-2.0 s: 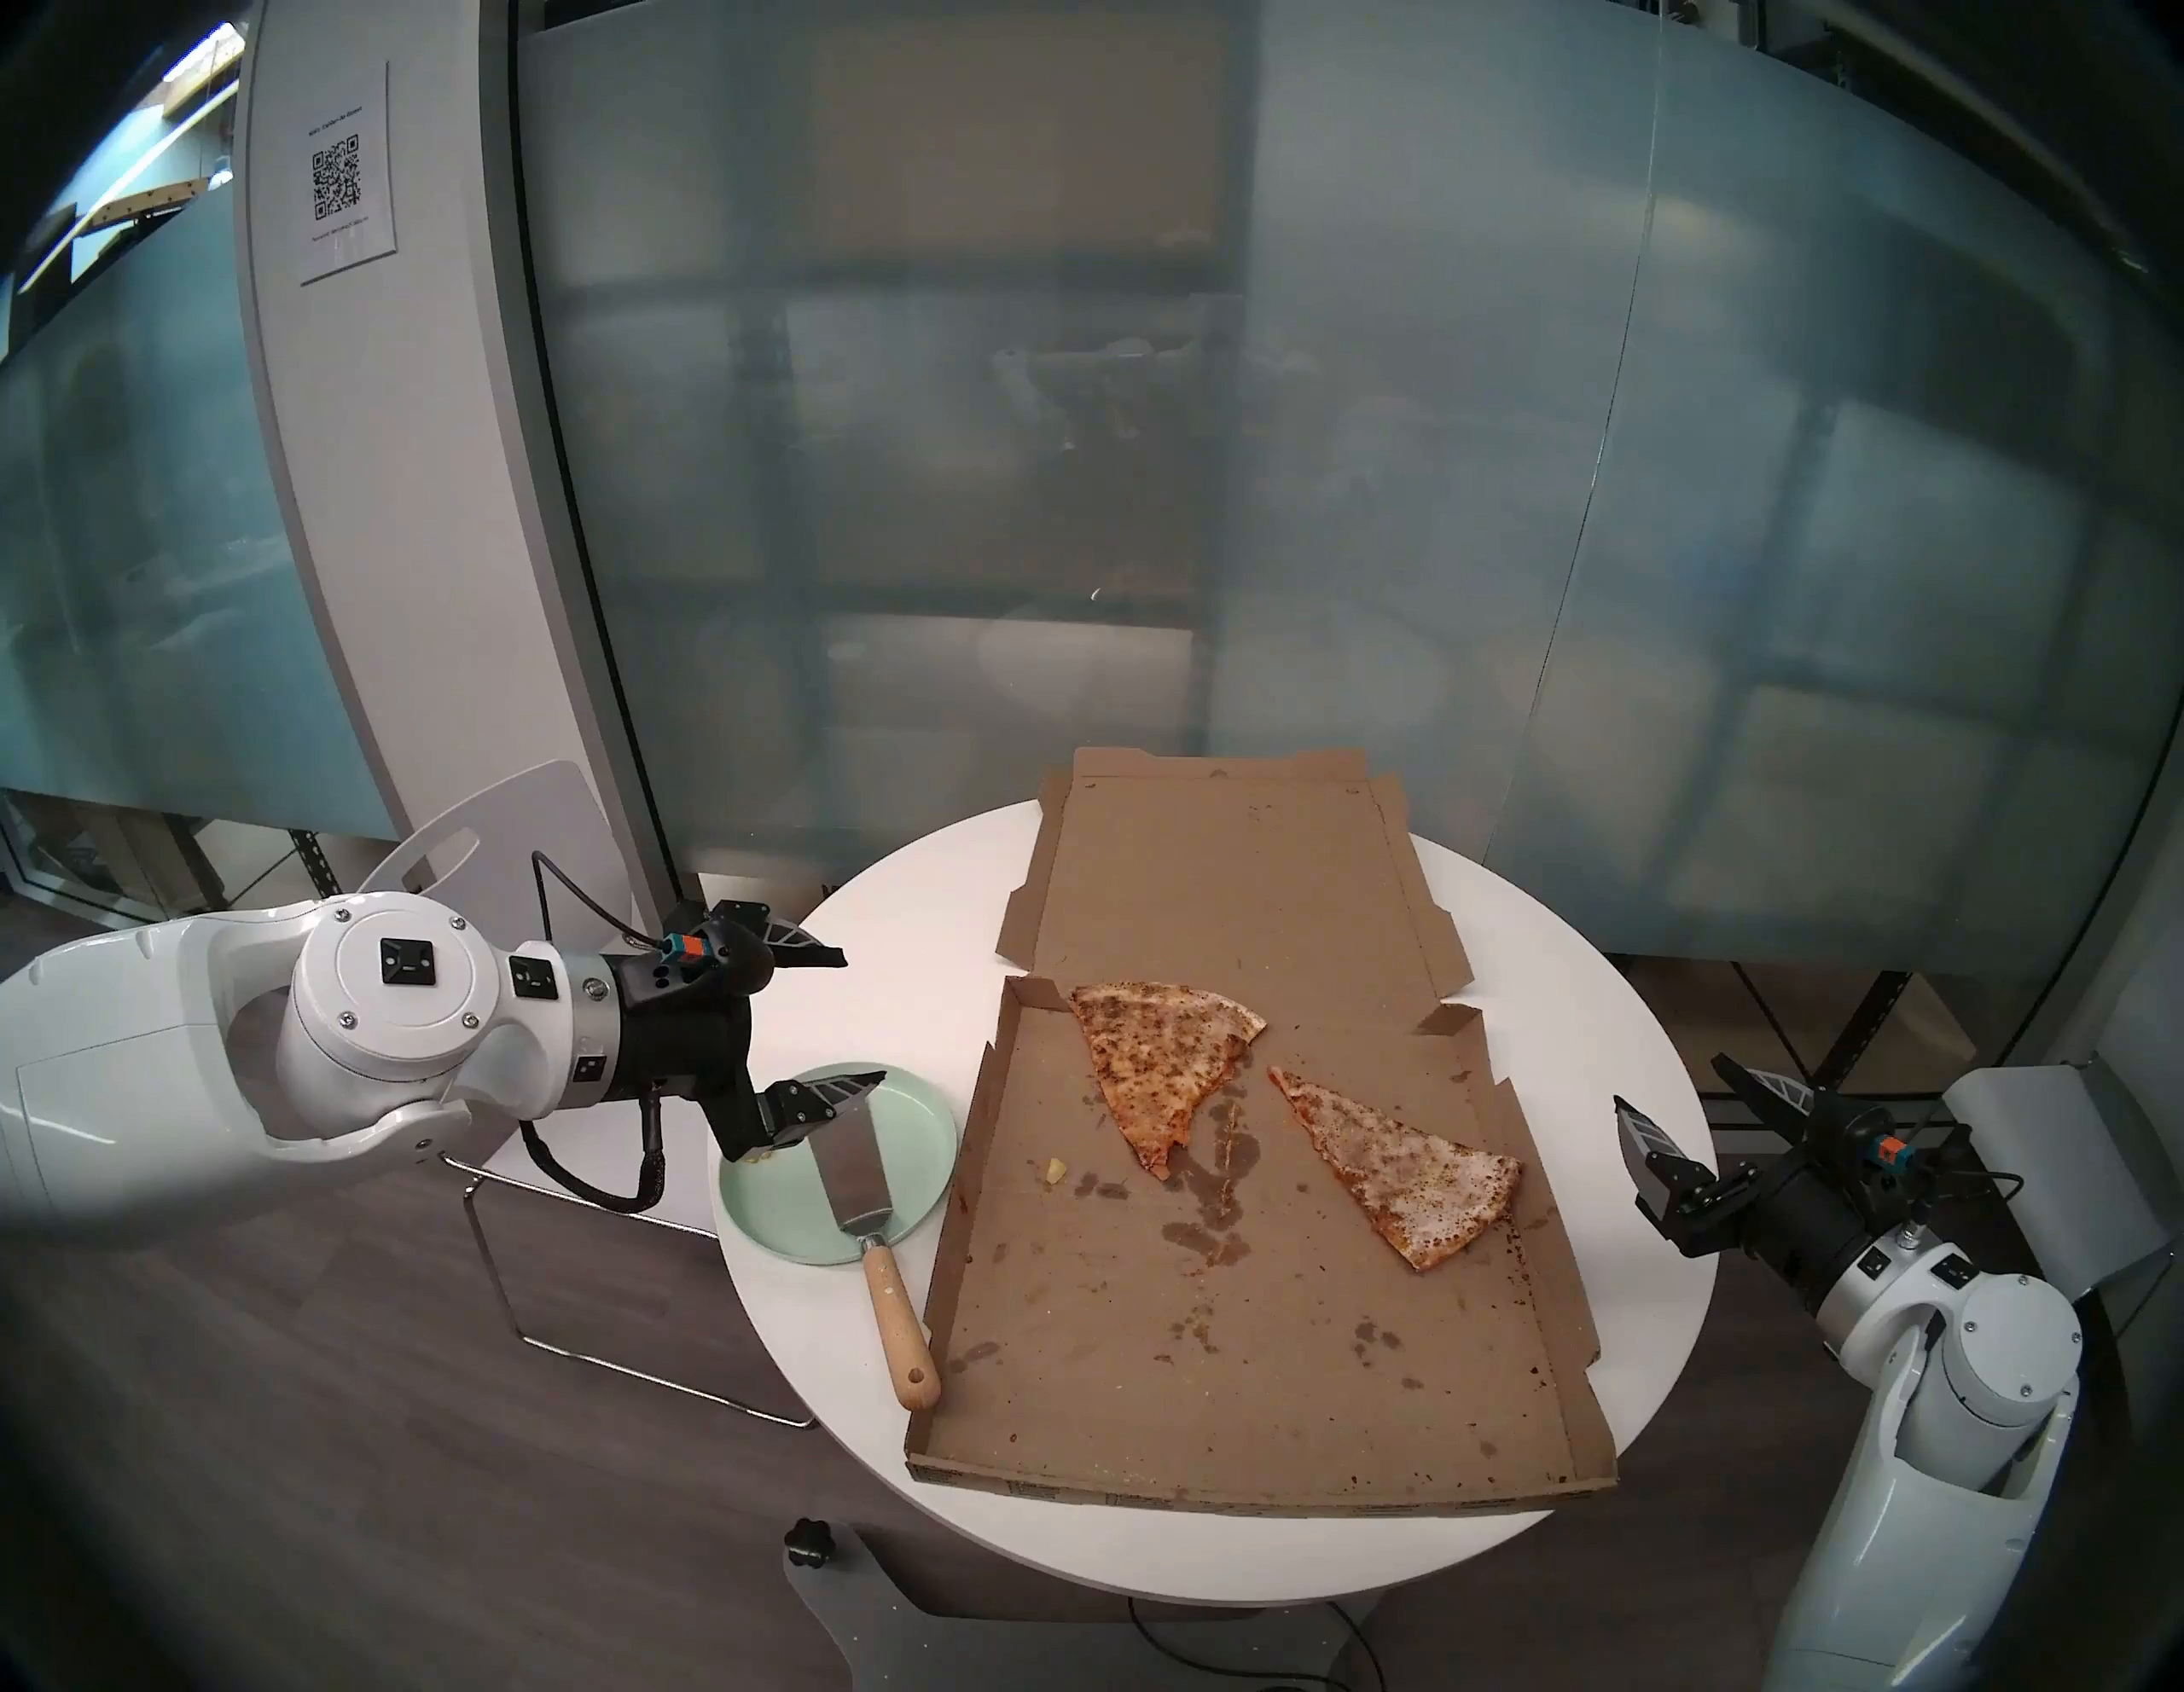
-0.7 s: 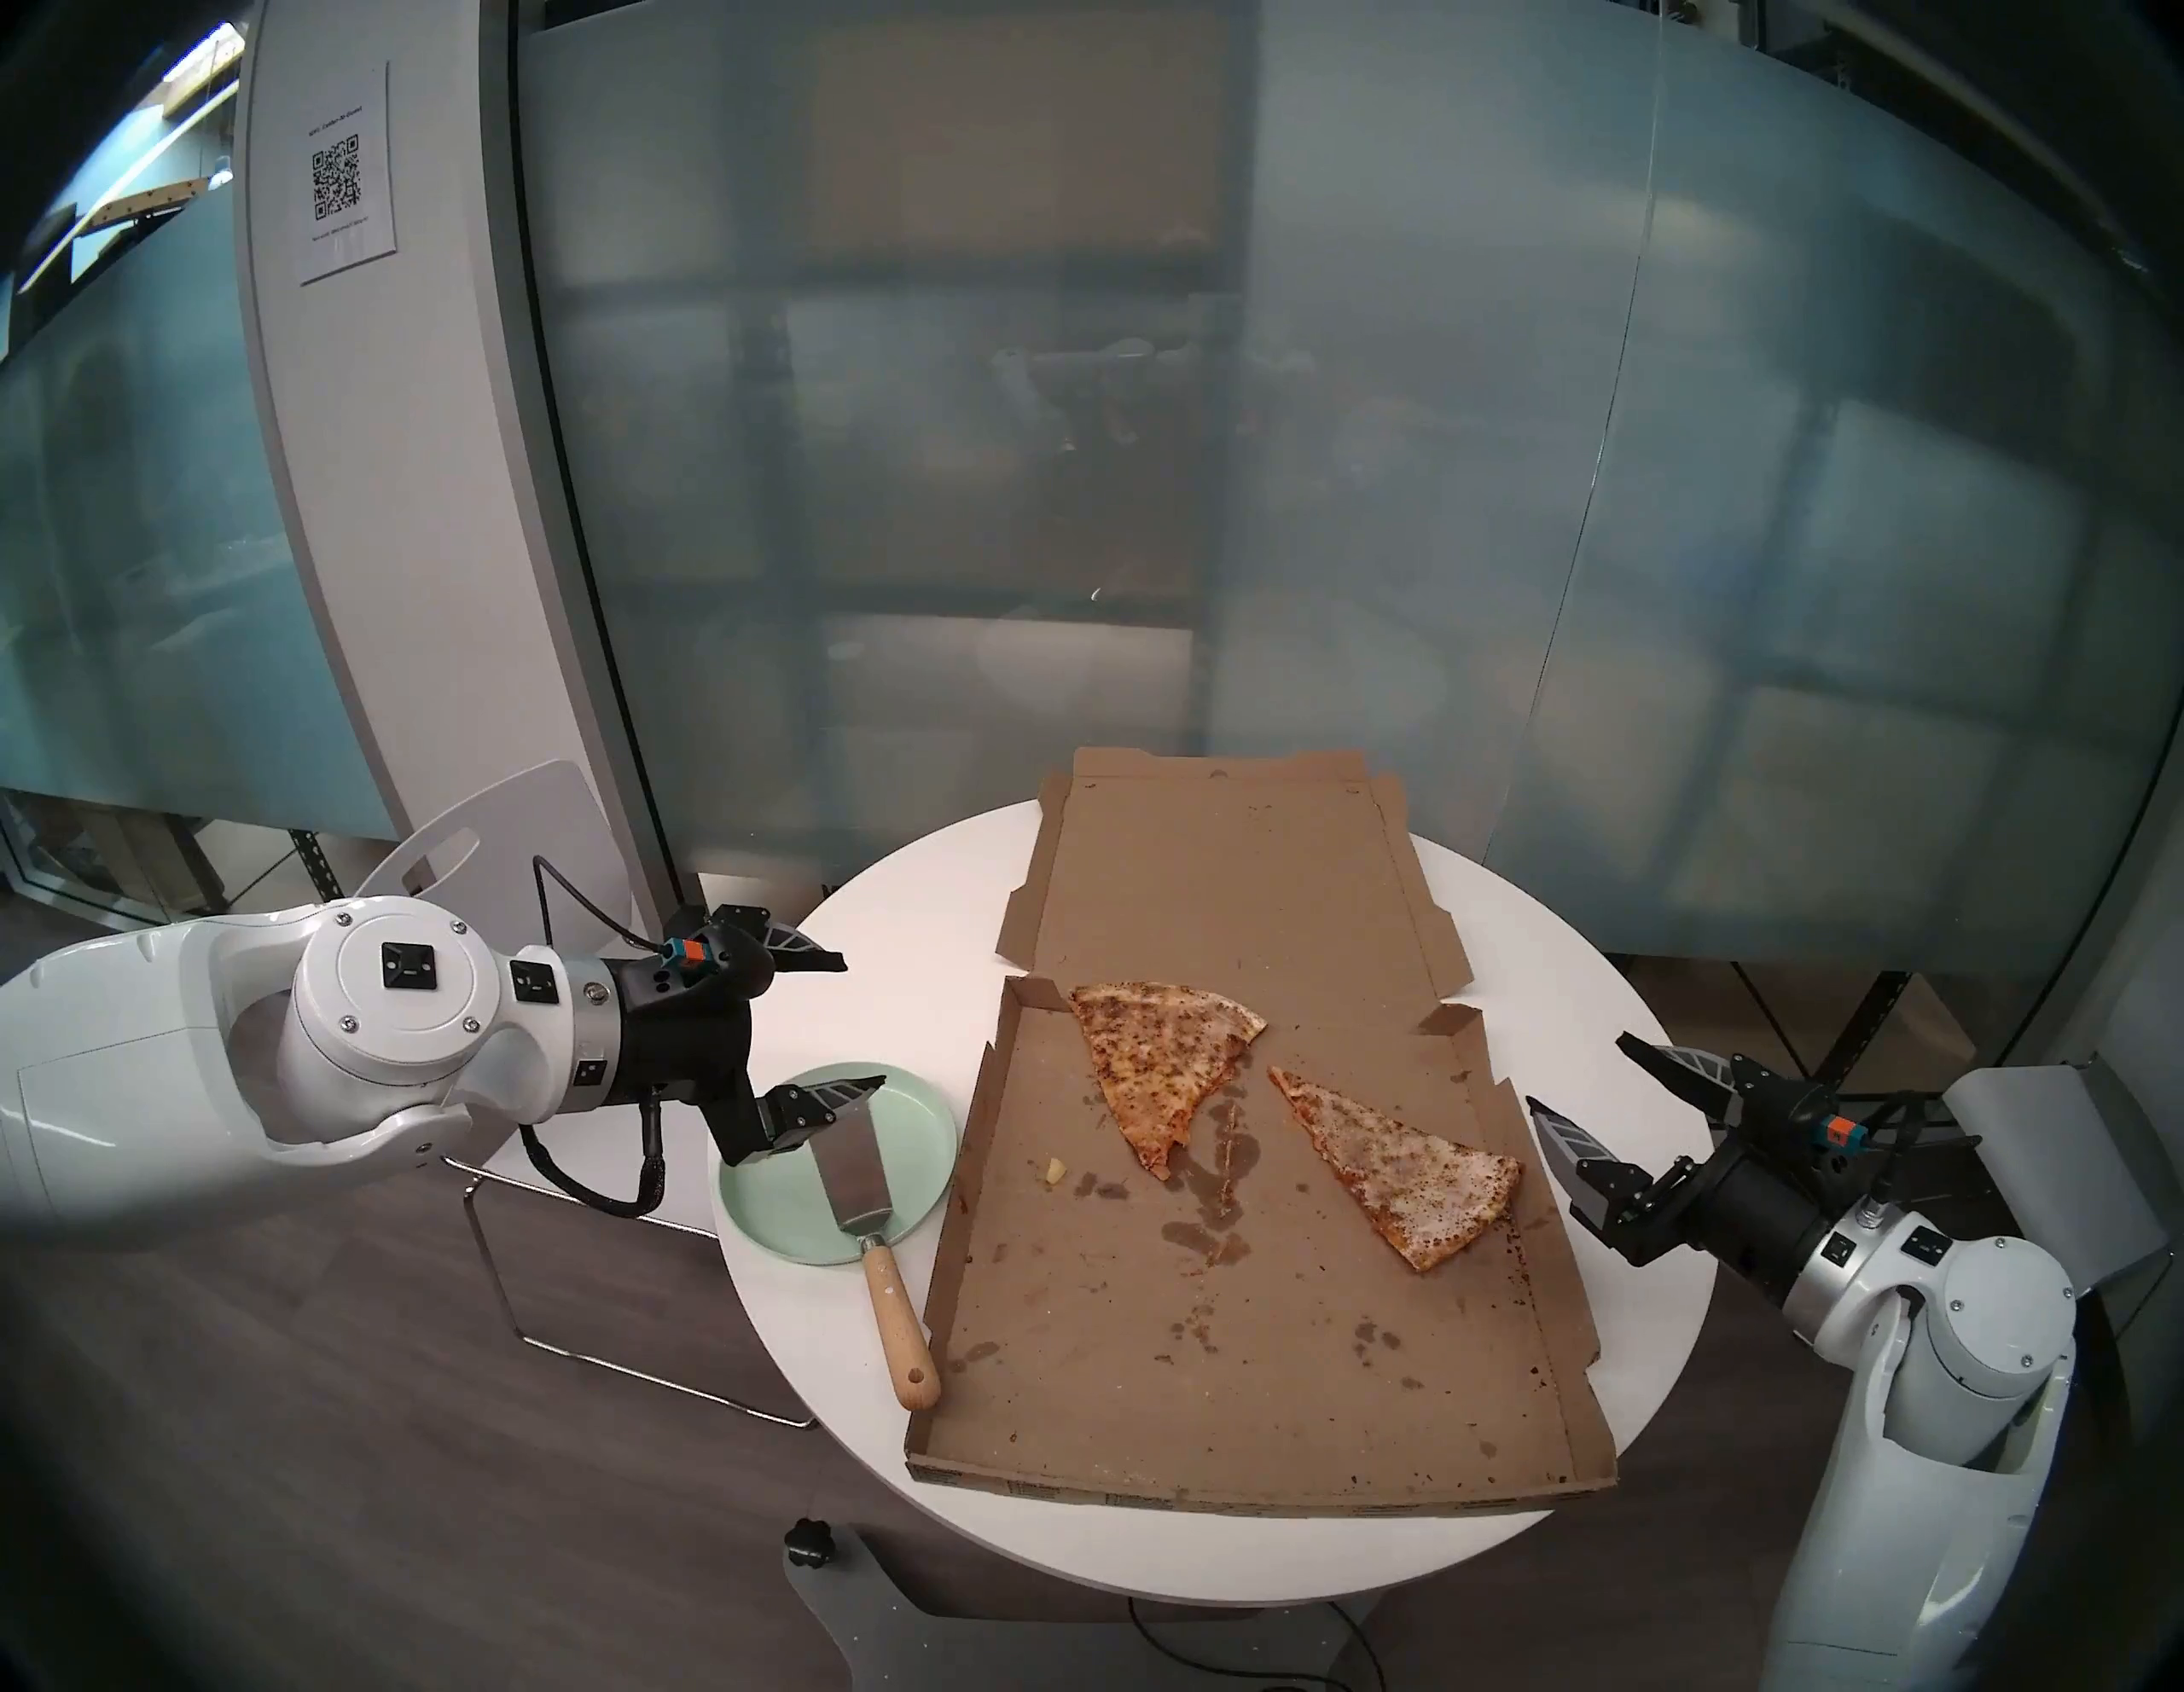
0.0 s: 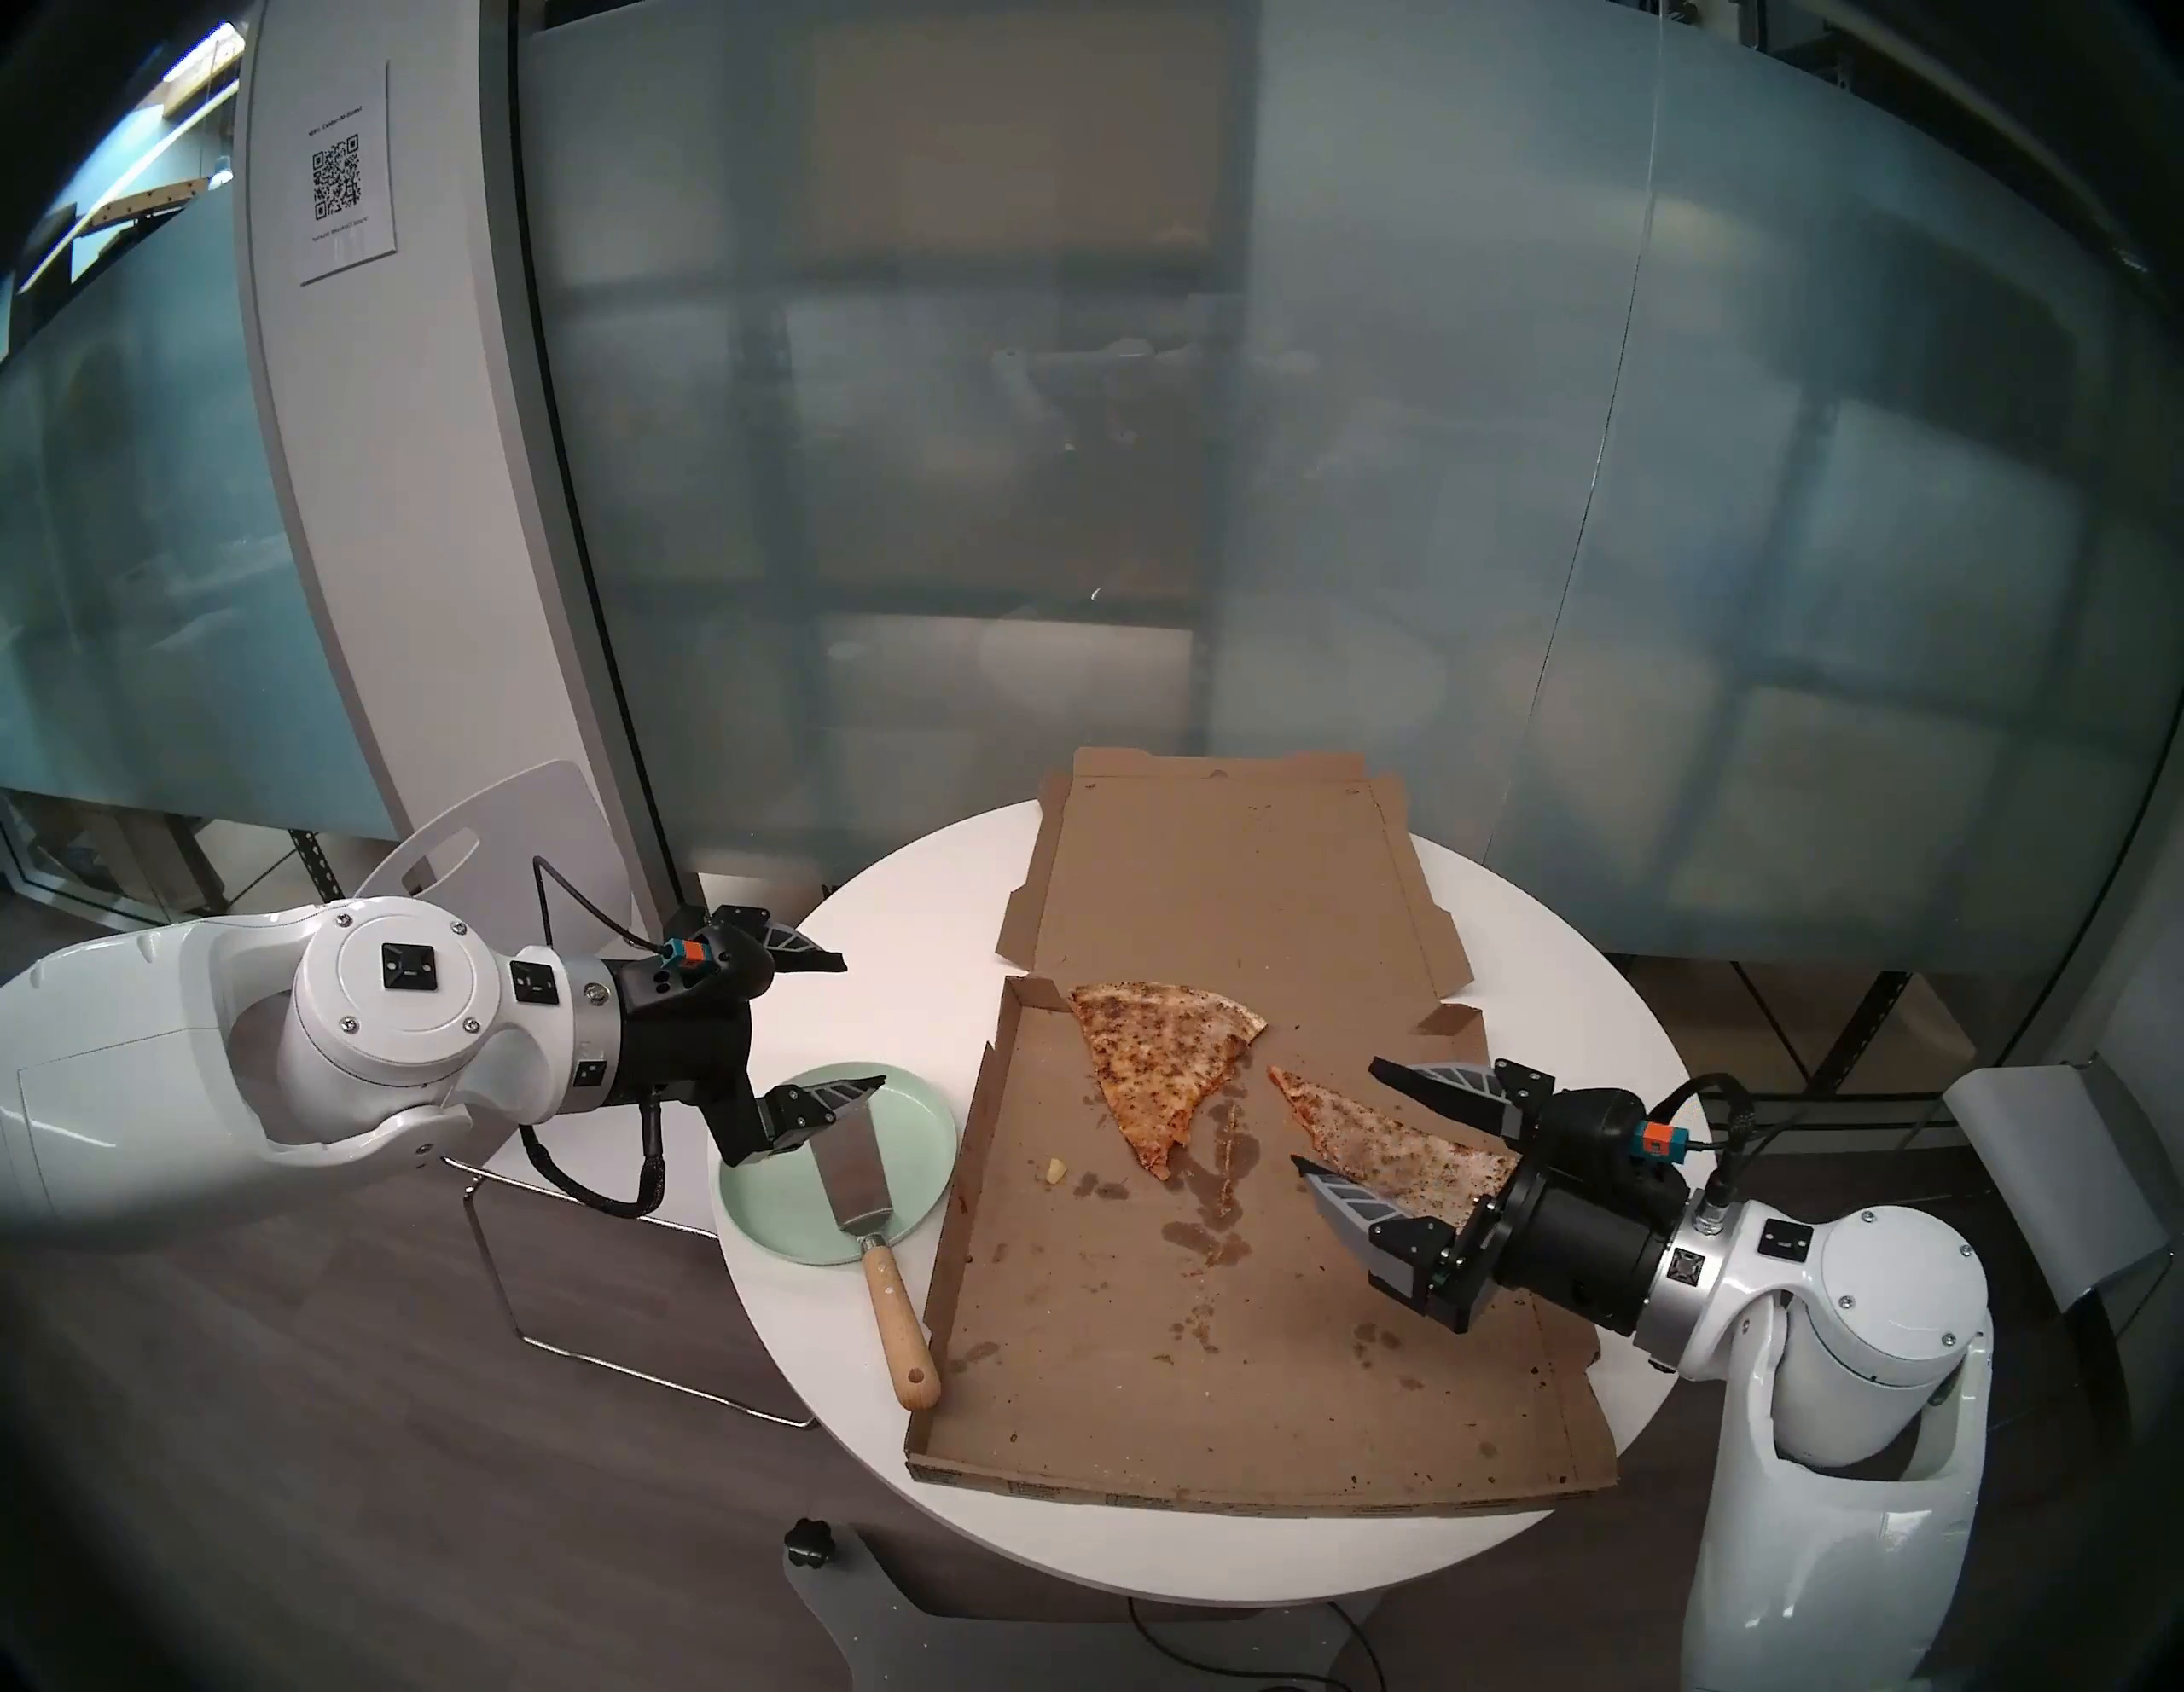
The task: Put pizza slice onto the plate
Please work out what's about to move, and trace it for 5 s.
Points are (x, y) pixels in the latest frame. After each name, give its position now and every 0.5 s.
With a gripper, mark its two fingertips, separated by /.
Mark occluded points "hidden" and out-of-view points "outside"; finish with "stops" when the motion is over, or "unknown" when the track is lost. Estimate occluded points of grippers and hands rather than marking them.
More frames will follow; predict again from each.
robot's right gripper: (1368, 1077)/(1293, 1164) (1194, 1152)/(1129, 1269) (1052, 1241)/(992, 1379) (991, 1250)/(924, 1373) (923, 1269)/(861, 1396) (915, 1274)/(854, 1401) (918, 1291)/(863, 1419) (953, 1288)/(906, 1413) (966, 1303)/(919, 1430) (940, 1314)/(891, 1442) (941, 1333)/(916, 1394)

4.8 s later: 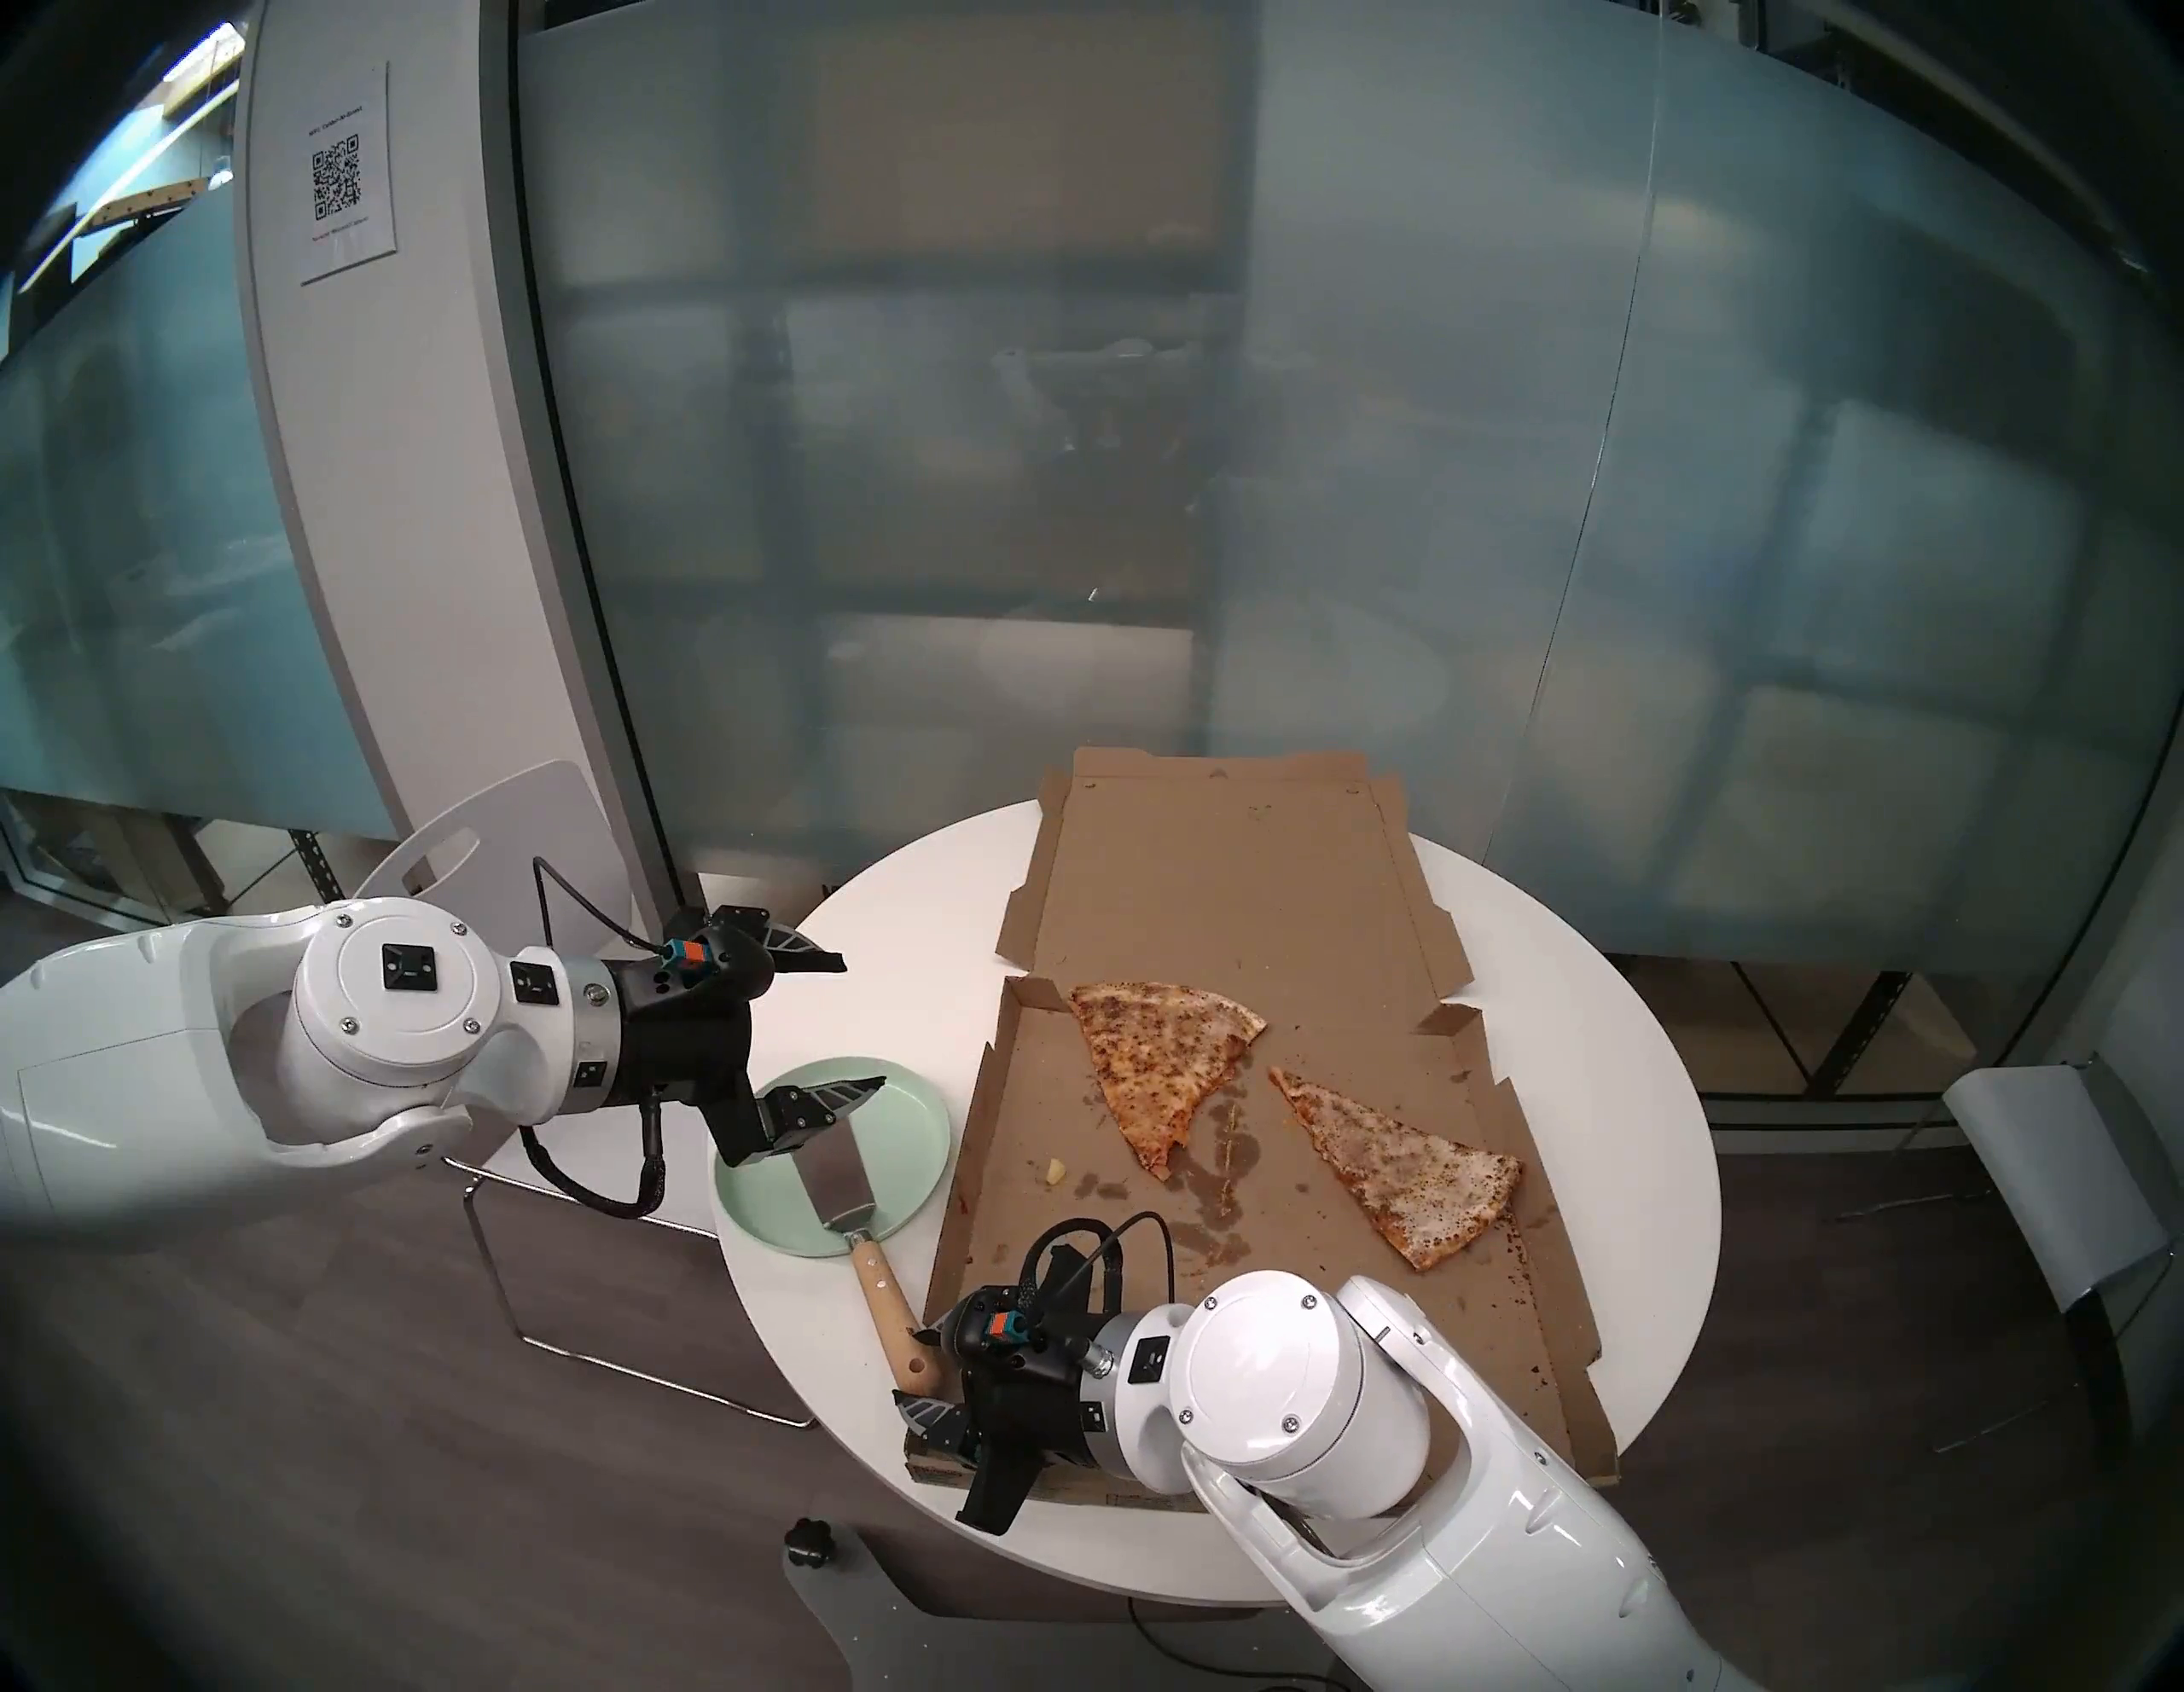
metal spatula with wooden handle: (867, 1235) (863, 1238) (865, 1238) (867, 1238) (854, 1240) (844, 1236) (842, 1223) (853, 1206) (870, 1191) (894, 1182) (918, 1182)
robot's right gripper: (933, 1329)/(903, 1403) (954, 1297)/(906, 1412) (929, 1301)/(885, 1409) (929, 1317)/(894, 1406) (931, 1324)/(902, 1397) (937, 1310)/(912, 1370) (942, 1282)/(917, 1336) (959, 1249)/(935, 1297) (974, 1234)/(952, 1277) (1001, 1234)/(991, 1255) (1035, 1242)/(1025, 1263)

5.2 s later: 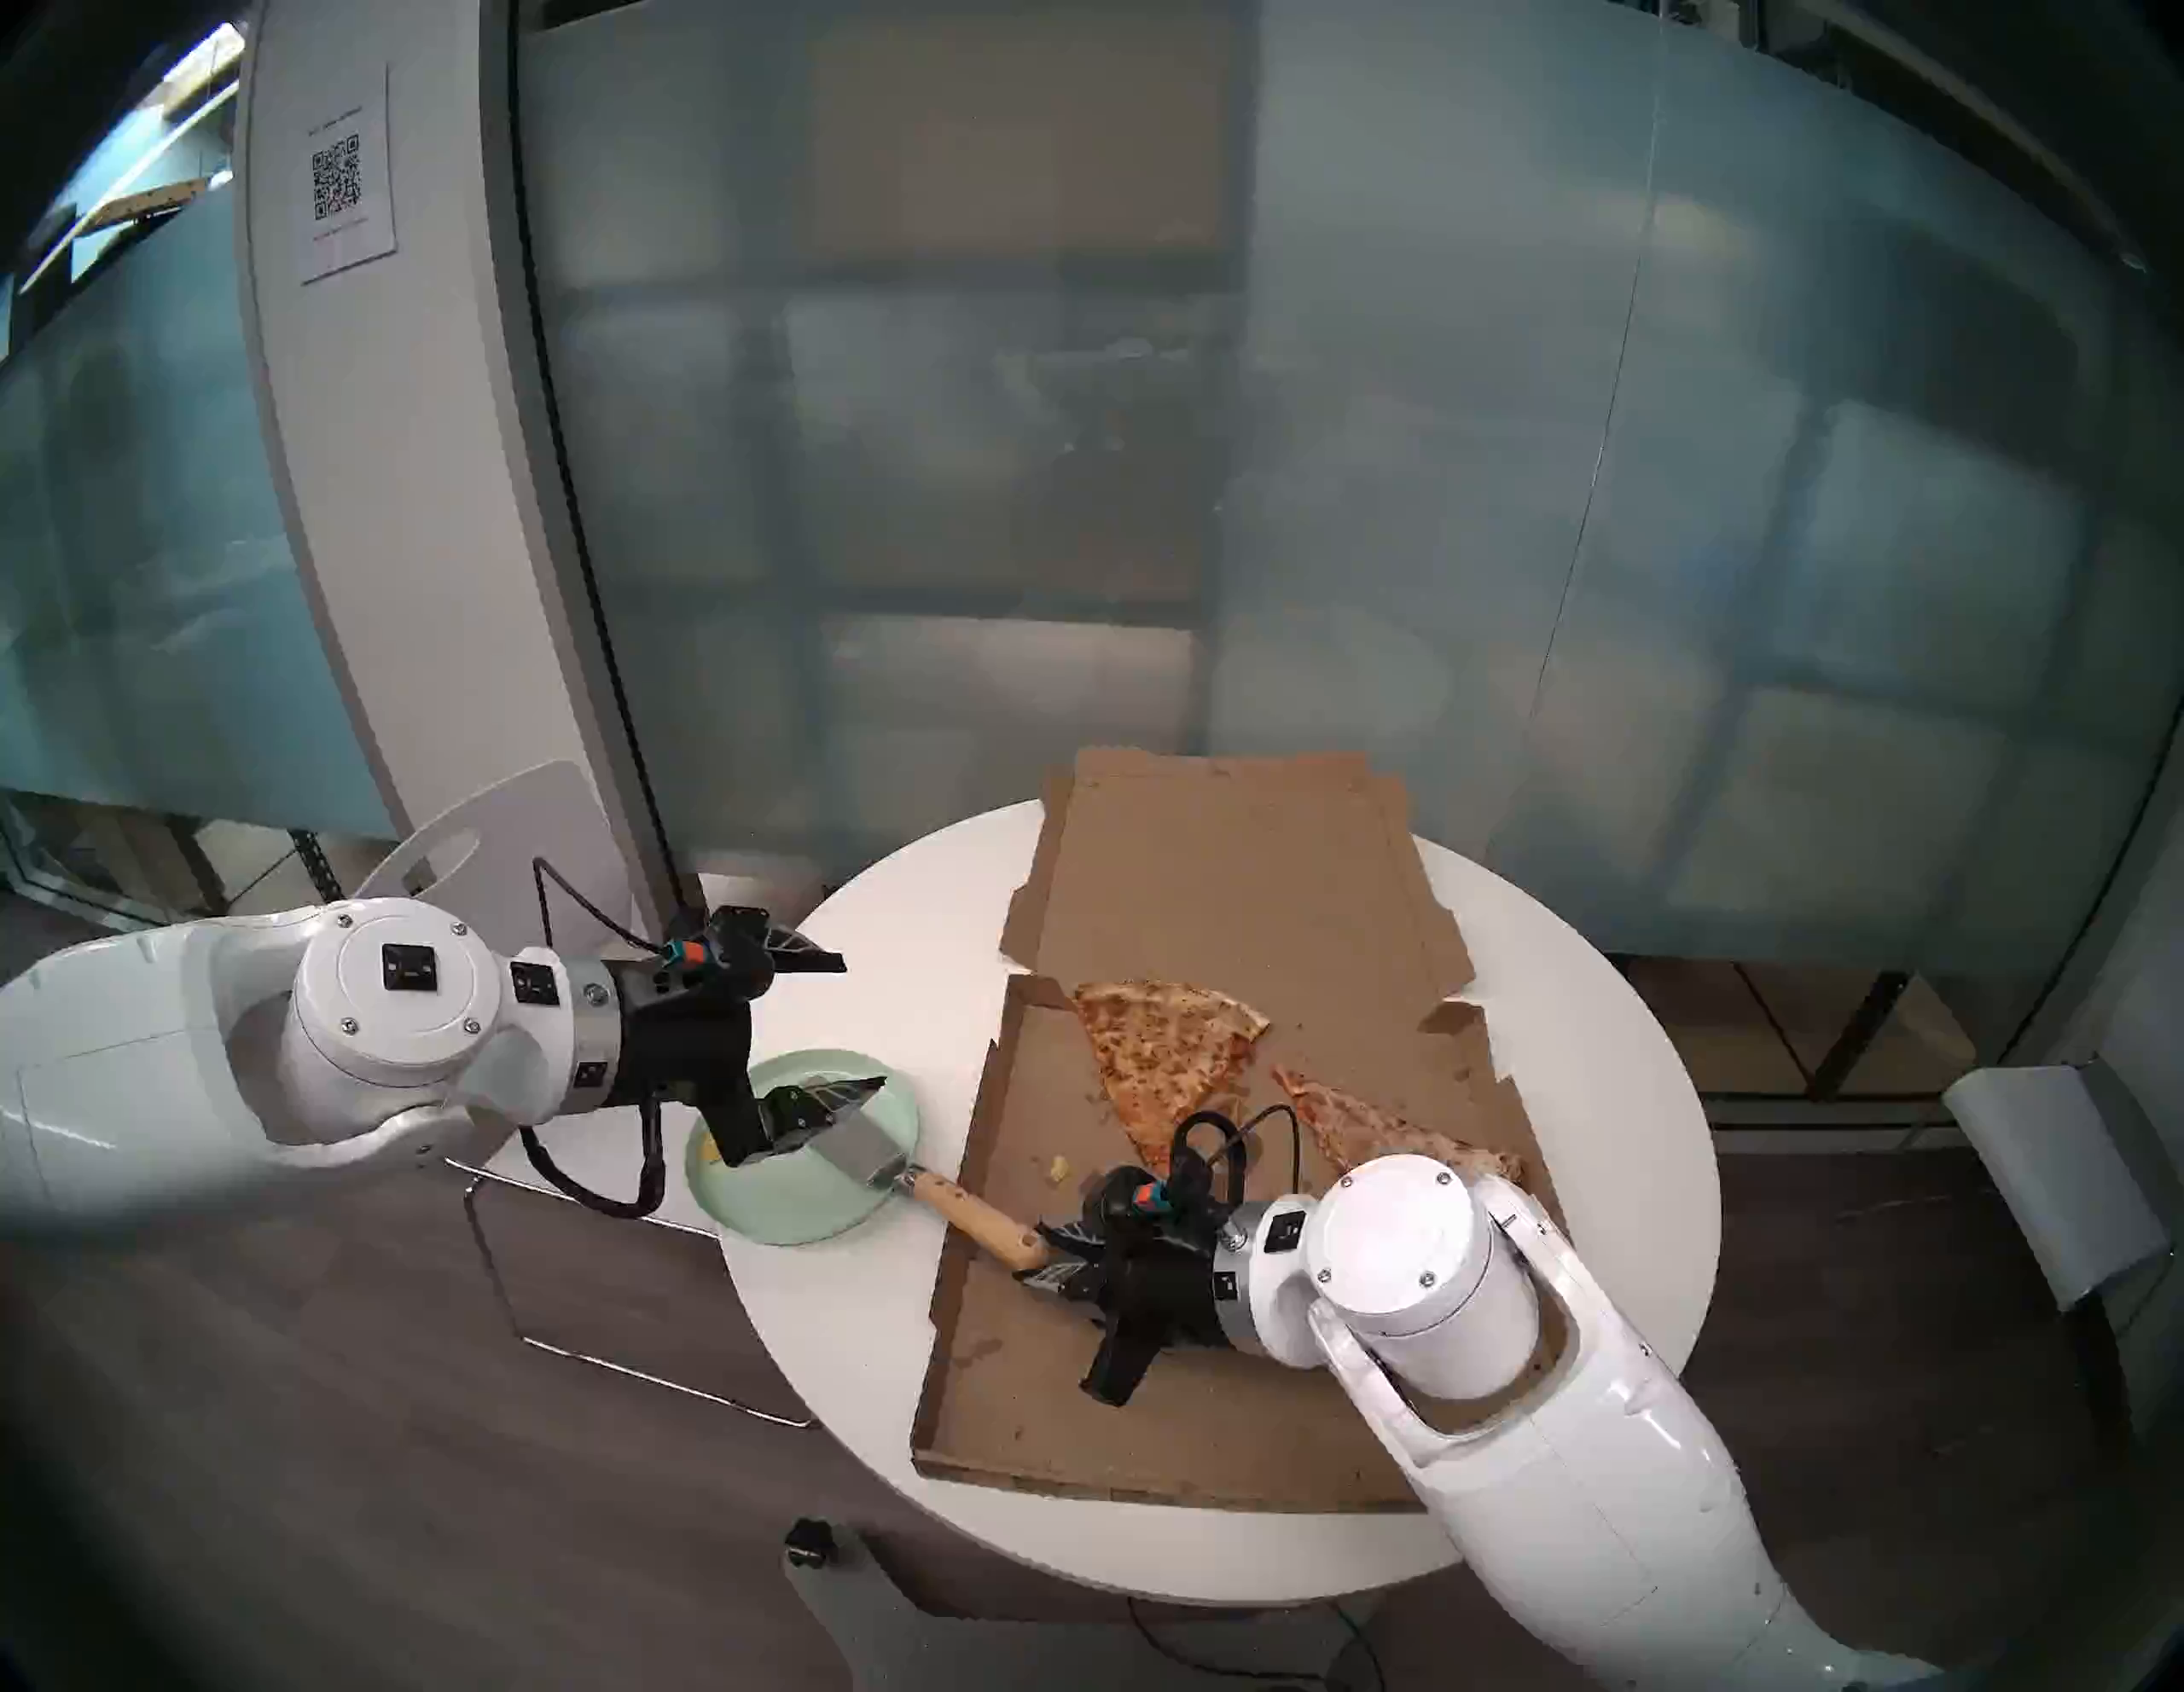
metal spatula with wooden handle: (925, 1184) (935, 1177) (946, 1169) (960, 1160) (983, 1148) (1007, 1157) (1045, 1178) (1083, 1196) (1121, 1221) (1154, 1257) (1182, 1287)
robot's right gripper: (1040, 1244)/(1031, 1265) (1050, 1233)/(1040, 1253) (1068, 1219)/(1059, 1235) (1066, 1211)/(1057, 1227) (1097, 1172)/(1088, 1188) (1138, 1173)/(1129, 1190) (1195, 1215)/(1187, 1232) (1248, 1249)/(1241, 1267) (1297, 1281)/(1290, 1300) (1334, 1316)/(1328, 1335) (1361, 1347)/(1356, 1365)

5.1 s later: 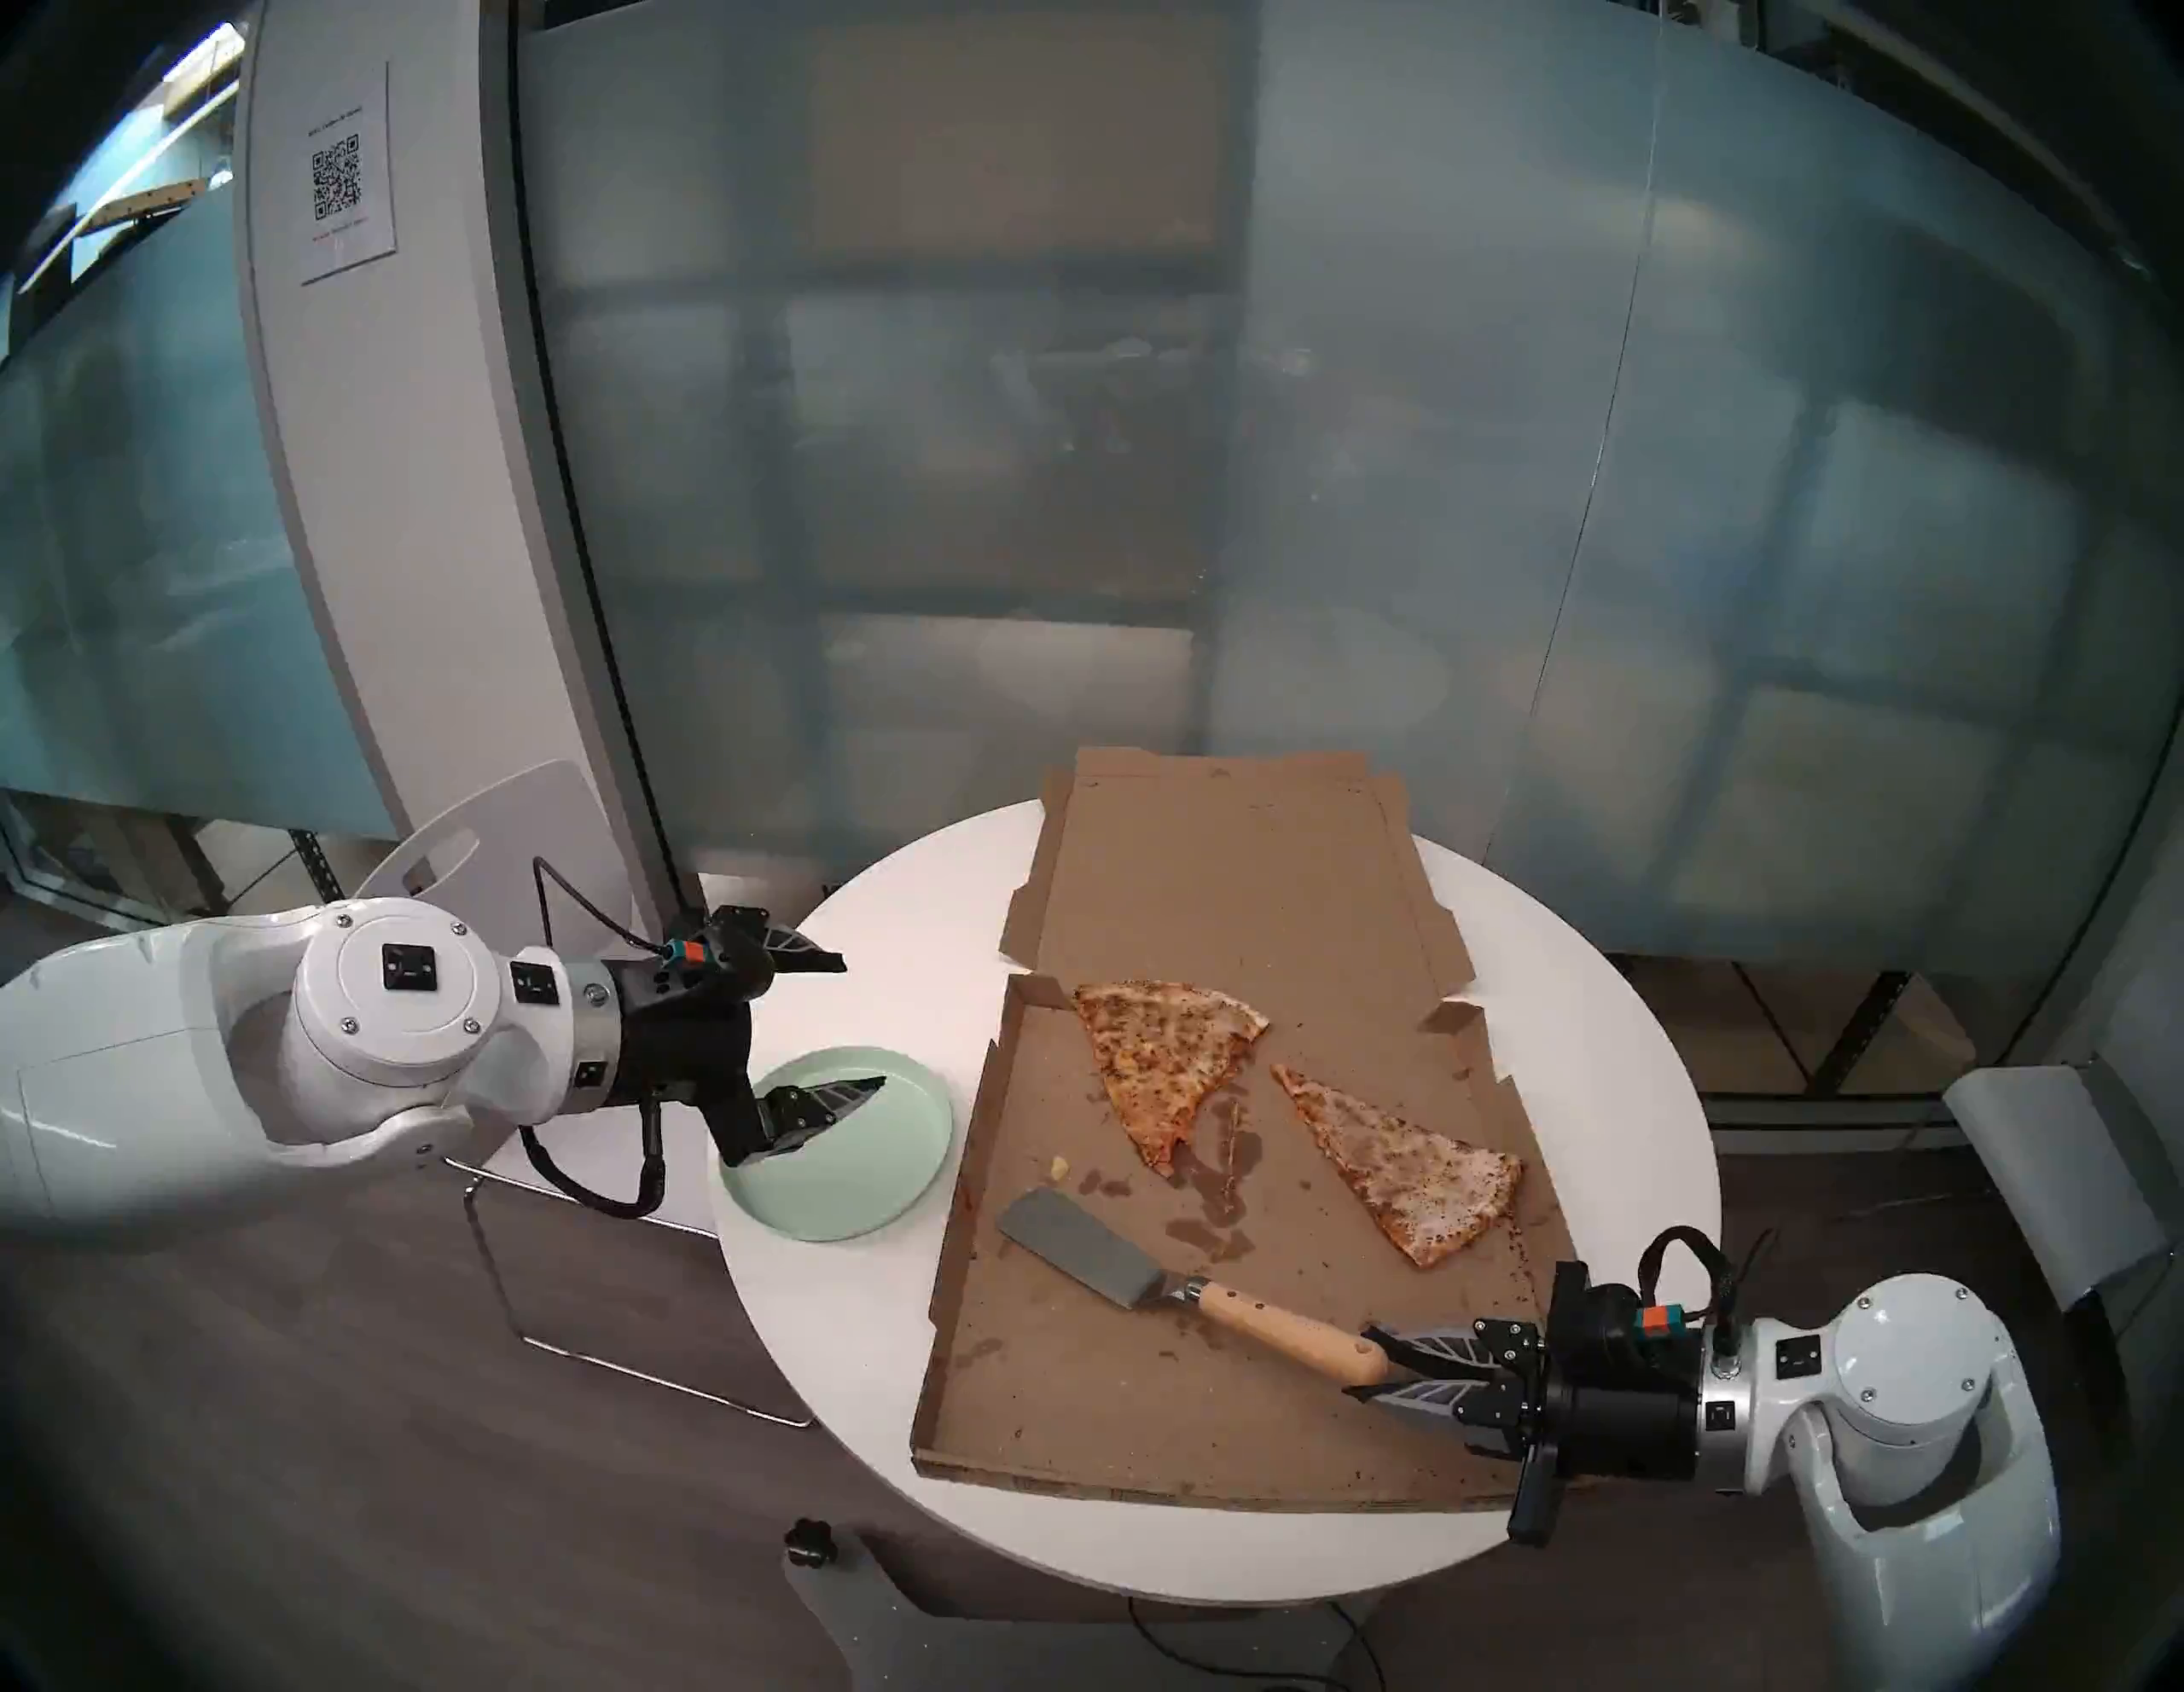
metal spatula with wooden handle: (1187, 1293) (1222, 1286) (1228, 1283) stops
robot's right gripper: (1371, 1354)/(1366, 1373) (1405, 1357)/(1401, 1374) (1416, 1349)/(1412, 1365) (1415, 1342)/(1409, 1367) (1423, 1316)/(1416, 1354) (1443, 1311)/(1436, 1360) (1427, 1294)/(1417, 1377) (1376, 1307)/(1366, 1368) (1353, 1299)/(1339, 1366) (1342, 1294)/(1327, 1360) (1336, 1286)/(1319, 1350)

